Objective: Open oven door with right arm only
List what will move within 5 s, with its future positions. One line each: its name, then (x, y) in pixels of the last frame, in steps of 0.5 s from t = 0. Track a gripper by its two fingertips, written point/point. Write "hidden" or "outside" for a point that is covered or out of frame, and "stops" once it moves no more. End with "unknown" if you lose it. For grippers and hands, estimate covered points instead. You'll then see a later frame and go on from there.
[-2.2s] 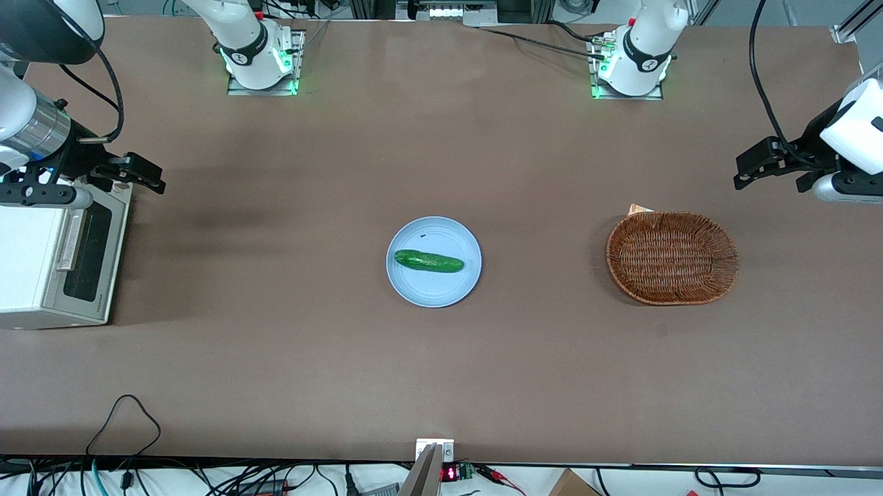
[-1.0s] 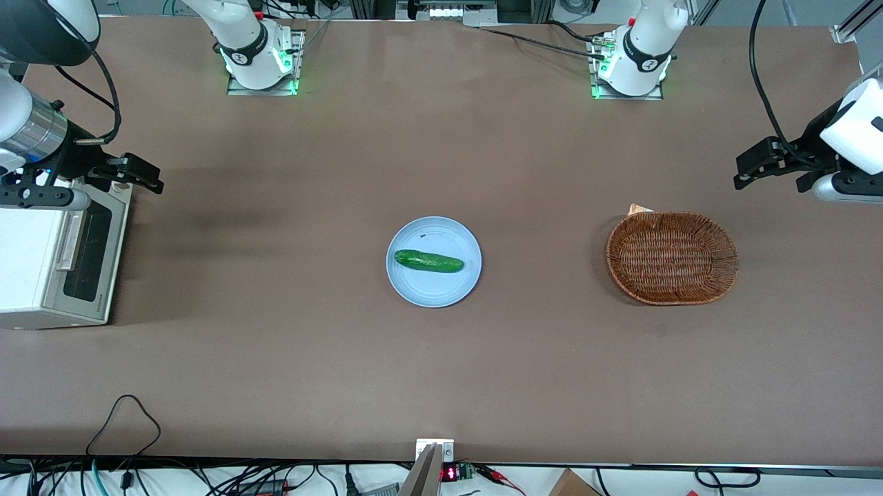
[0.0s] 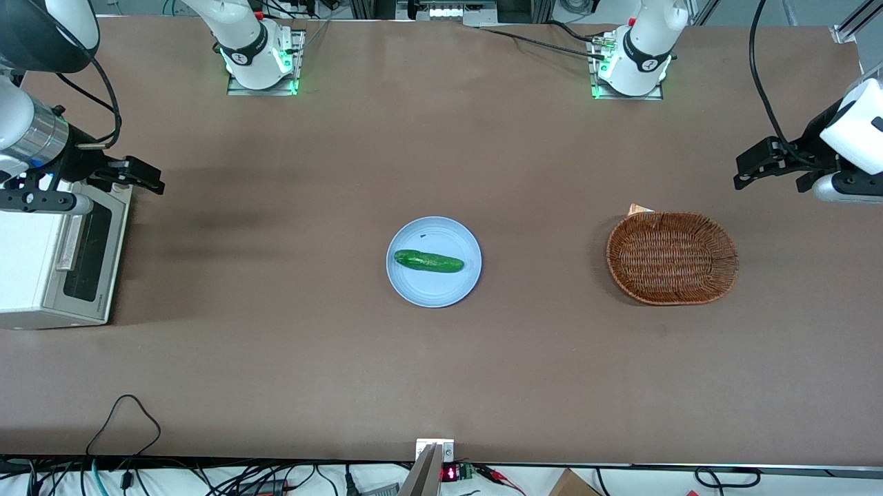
toaster oven door: (86, 254) (86, 254) (86, 254) (86, 254) (86, 254) (86, 254) (86, 254) (86, 254) (92, 253) (105, 253) (119, 252)
gripper: (113, 188)/(160, 189) (131, 189)/(155, 190) (143, 193)/(144, 193) (119, 181)/(120, 181) (82, 180)/(83, 180) (56, 212)/(57, 212) (63, 234)/(64, 234) (69, 238)/(70, 238) (69, 238)/(71, 239) (94, 239)/(95, 240) (131, 245)/(132, 245)

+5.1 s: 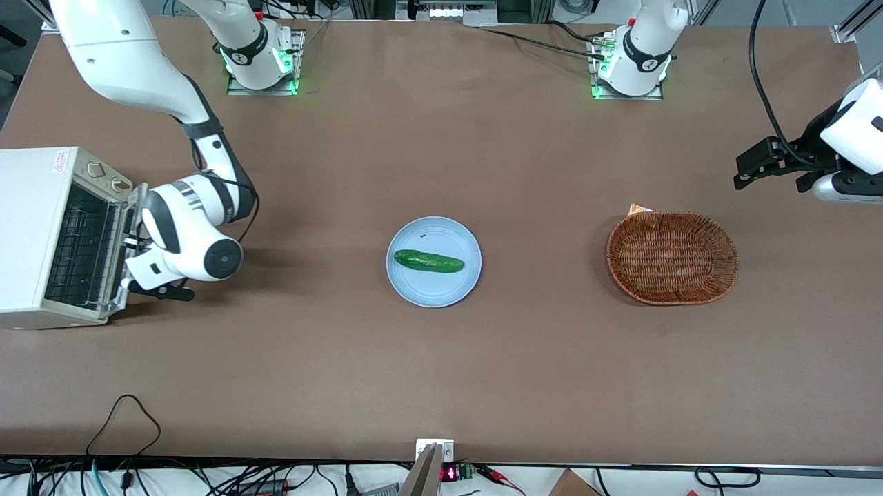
toaster oven door: (121, 252) (133, 255) (140, 258) stops
gripper: (140, 246)/(141, 246) (158, 251)/(159, 251) (174, 256)/(175, 256) (181, 257)/(181, 257) (180, 256)/(183, 257) (178, 253)/(209, 263) (170, 241)/(214, 254) (119, 216)/(166, 229) (70, 191)/(119, 199) (116, 192)/(163, 194) (118, 191)/(165, 193)

